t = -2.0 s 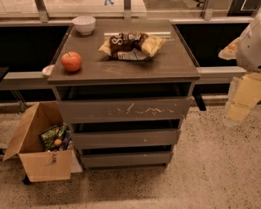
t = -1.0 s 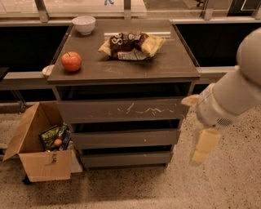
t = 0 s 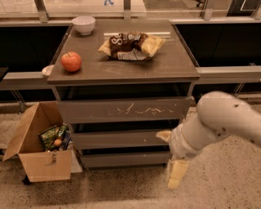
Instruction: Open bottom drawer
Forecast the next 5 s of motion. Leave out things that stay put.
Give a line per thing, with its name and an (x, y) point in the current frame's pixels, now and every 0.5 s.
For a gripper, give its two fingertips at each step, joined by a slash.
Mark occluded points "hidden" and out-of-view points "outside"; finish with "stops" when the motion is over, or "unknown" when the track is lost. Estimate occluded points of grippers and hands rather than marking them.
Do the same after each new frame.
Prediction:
robot gripper with yellow fingers: (156, 135)/(171, 188) (148, 146)/(161, 194) (146, 153)/(157, 195) (144, 157)/(154, 199) (145, 158)/(155, 197) (148, 157)/(157, 193) (152, 156)/(160, 189) (154, 152)/(161, 184) (153, 150)/(161, 182) (152, 150)/(160, 182) (150, 150)/(160, 181)

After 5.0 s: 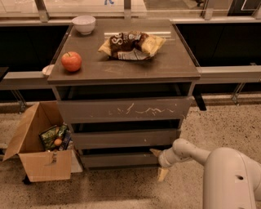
gray drawer: (126, 156) (126, 156) (126, 156) (126, 156) (126, 157) (127, 160) (127, 162) stops
robot gripper with yellow fingers: (150, 150)/(160, 181) (146, 150)/(156, 181) (146, 150)/(154, 179) (146, 149)/(152, 178) (146, 151)/(149, 173) (146, 154)/(148, 168) (146, 159)/(148, 169) (146, 159)/(148, 169) (146, 157)/(150, 173) (146, 156)/(153, 179) (146, 154)/(156, 185)

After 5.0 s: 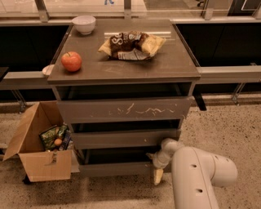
gray drawer: (127, 162) (127, 162) (127, 165) (127, 167) (127, 170) (127, 169) (127, 169) (127, 169) (127, 169) (127, 169) (127, 172)
robot gripper with yellow fingers: (146, 154)/(156, 185) (148, 158)/(158, 186) (149, 163)/(156, 182) (150, 168)/(154, 180) (151, 173)/(155, 184) (151, 172)/(154, 182) (151, 171)/(154, 182) (150, 167)/(158, 189) (150, 167)/(161, 195) (152, 171)/(163, 199) (153, 177)/(162, 200)

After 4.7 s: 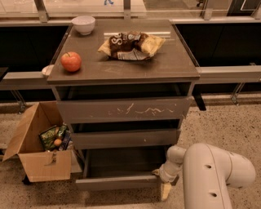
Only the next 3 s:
gray drawer: (127, 169) (127, 174) (128, 178) stops
robot gripper with yellow fingers: (152, 172)/(163, 200) (154, 180)/(162, 199) (156, 188)/(160, 198) (156, 187)/(160, 197) (156, 184)/(163, 201) (156, 179)/(169, 207) (157, 174)/(177, 207)

